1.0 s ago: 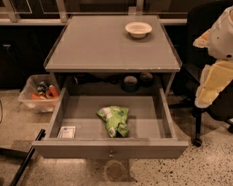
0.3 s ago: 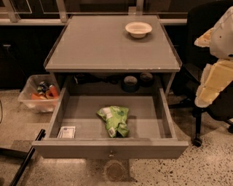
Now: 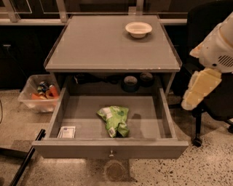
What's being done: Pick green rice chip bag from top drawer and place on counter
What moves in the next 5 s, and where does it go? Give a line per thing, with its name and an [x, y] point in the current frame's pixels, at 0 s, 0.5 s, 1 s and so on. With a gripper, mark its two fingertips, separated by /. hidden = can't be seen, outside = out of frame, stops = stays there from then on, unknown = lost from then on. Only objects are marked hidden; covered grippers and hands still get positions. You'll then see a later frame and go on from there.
green rice chip bag: [114, 120] [114, 120] [114, 120] [114, 120] [114, 120] [114, 120] [114, 120] [114, 120] [114, 120] [112, 121] [110, 122]
robot gripper: [186, 107]/[191, 54] [154, 106]/[168, 65] [136, 103]/[155, 69] [125, 99]/[147, 69] [114, 95]/[139, 69] [110, 105]/[135, 79] [102, 119]/[126, 93] [94, 128]/[123, 109] [90, 134]/[123, 120] [96, 134]/[120, 124] [101, 134]/[118, 127]

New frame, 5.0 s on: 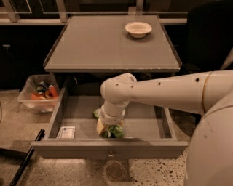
green rice chip bag: [110, 122] [110, 117] [114, 102] [116, 91] [119, 80] [121, 66] [123, 52] [124, 40] [125, 35] [124, 40] [120, 44]
robot gripper: [101, 134]/[118, 127] [104, 129]/[117, 122] [109, 114]/[122, 106] [112, 101]/[124, 94] [114, 88]/[126, 81] [117, 72]/[129, 67] [120, 56]/[131, 52] [122, 43]/[133, 40] [123, 38]/[134, 35] [121, 48]/[132, 44] [116, 54]/[127, 49]

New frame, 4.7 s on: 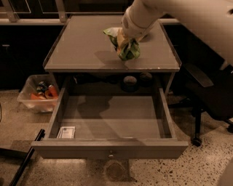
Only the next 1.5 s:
green rice chip bag: [123, 43] [118, 45] [112, 47] [109, 48]
robot gripper: [120, 52]/[131, 47] [114, 55]/[126, 49] [109, 58]/[120, 52] [105, 60]/[116, 54]

